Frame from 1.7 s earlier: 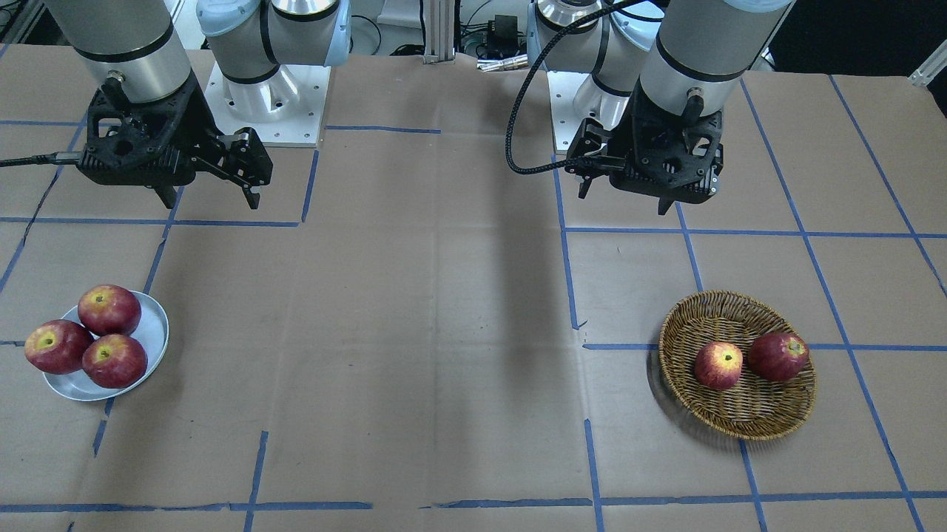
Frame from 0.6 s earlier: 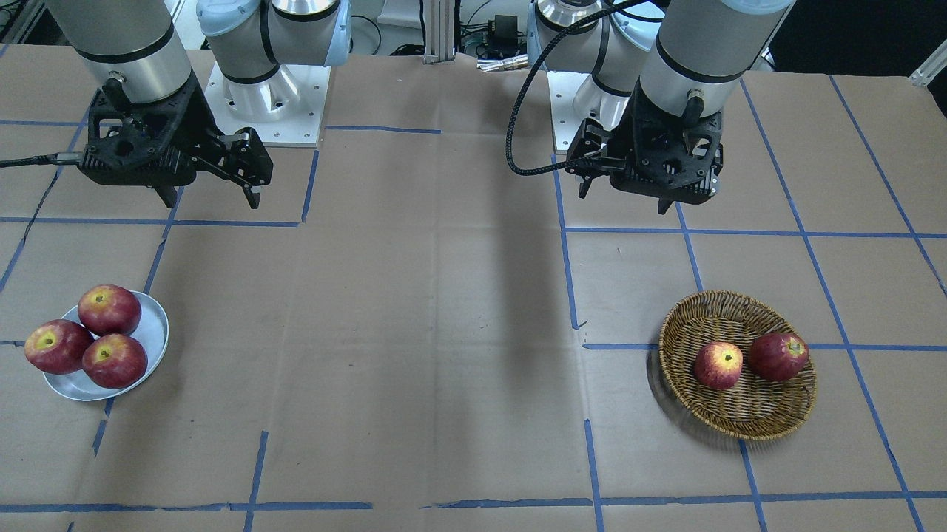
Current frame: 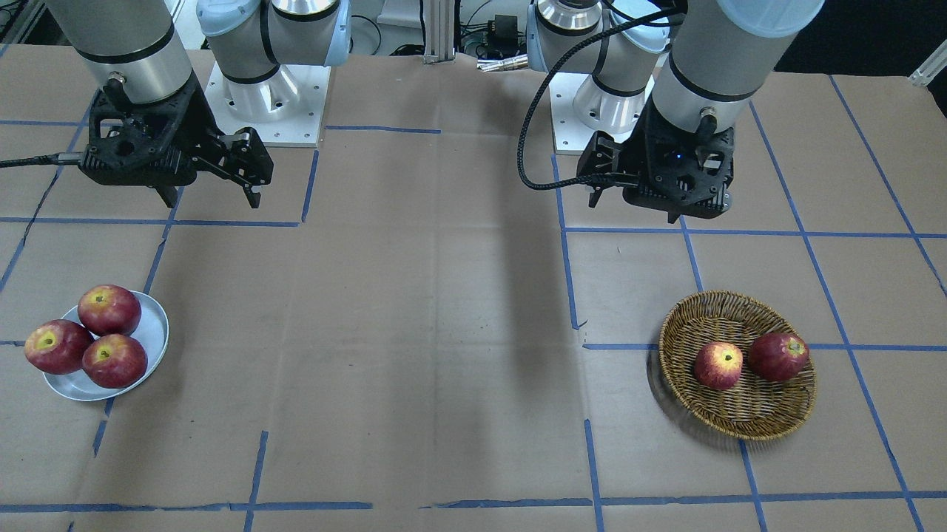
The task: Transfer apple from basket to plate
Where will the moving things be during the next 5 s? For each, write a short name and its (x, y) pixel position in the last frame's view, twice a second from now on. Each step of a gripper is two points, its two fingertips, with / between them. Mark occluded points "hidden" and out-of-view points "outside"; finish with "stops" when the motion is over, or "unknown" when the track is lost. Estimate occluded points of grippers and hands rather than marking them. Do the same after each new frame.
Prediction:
red-yellow apple: (718, 365) (718, 365) (718, 365) (718, 365) (718, 365) (717, 365) (714, 364) (645, 359) (550, 353) (455, 347) (438, 344)
robot's left gripper: (667, 217)/(596, 202) (721, 246)/(656, 223) (737, 318)/(679, 294) (752, 357)/(697, 332) (741, 375)/(689, 350) (735, 380)/(689, 358) (724, 376)/(694, 362) (657, 352)/(623, 342) (527, 338)/(493, 332) (459, 350)/(428, 344) (449, 347)/(418, 341)

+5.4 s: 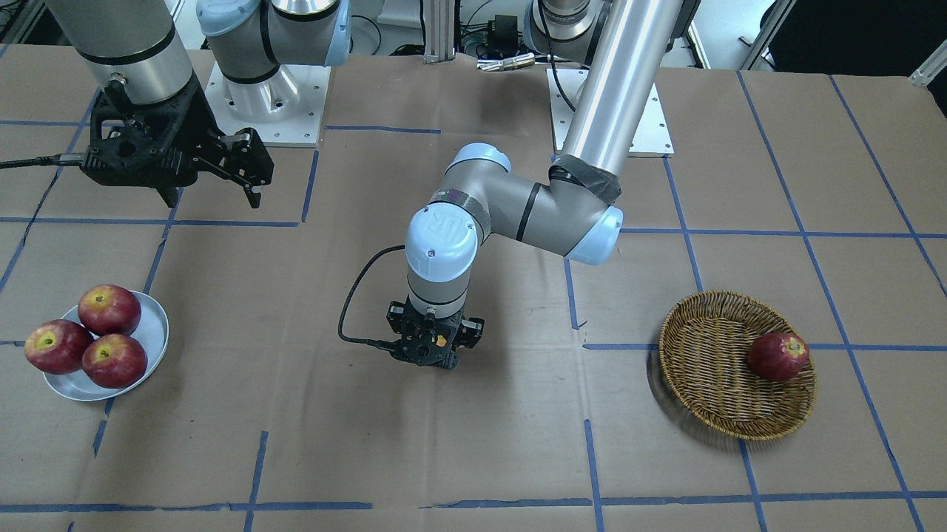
red-yellow apple: (435, 341) (435, 341) (435, 341) (435, 341) (435, 341) (435, 341) (435, 341) (435, 341) (435, 341) (326, 332) (218, 322)
robot's left gripper: (451, 347)/(417, 340) (465, 344)/(412, 333) (528, 299)/(465, 284) (643, 220)/(572, 208) (670, 220)/(600, 212) (671, 225)/(603, 217) (672, 227)/(604, 219) (672, 228)/(604, 220) (670, 227)/(602, 219) (667, 223)/(600, 215) (663, 222)/(596, 213)
robot's right gripper: (254, 202)/(179, 202) (254, 203)/(179, 202) (254, 202)/(179, 202) (254, 203)/(178, 202) (308, 224)/(234, 225) (417, 280)/(351, 281) (460, 328)/(402, 327) (462, 342)/(408, 342) (453, 341)/(413, 340) (436, 342)/(405, 341) (299, 327)/(263, 325)

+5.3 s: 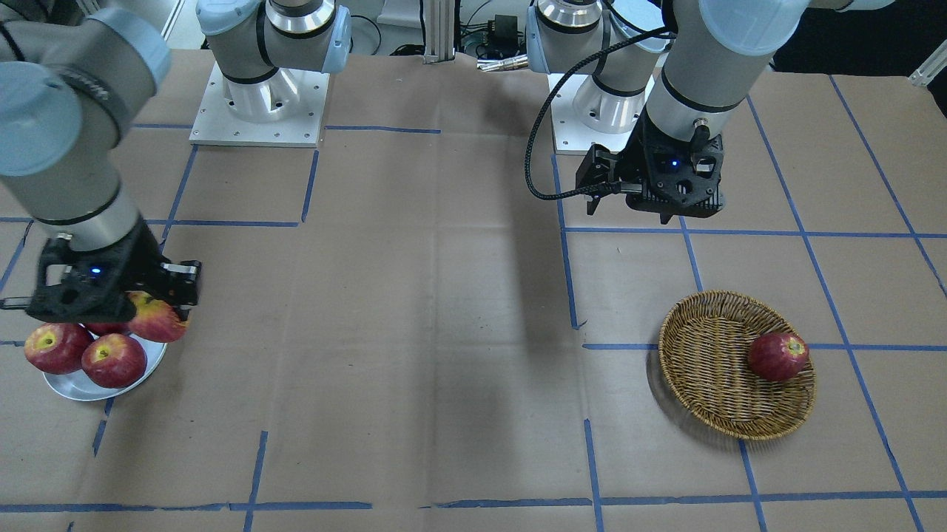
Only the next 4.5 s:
red-yellow apple: (155, 316) (54, 307) (54, 313) (63, 317) (68, 319) stops
robot's right gripper: (190, 315)/(150, 315) (77, 303)/(37, 307) (83, 310)/(47, 315) (89, 316)/(54, 321) (96, 317)/(50, 323) (74, 317)/(3, 326) (80, 288)/outside (179, 233)/(101, 238) (249, 213)/(174, 212) (248, 208)/(173, 205)

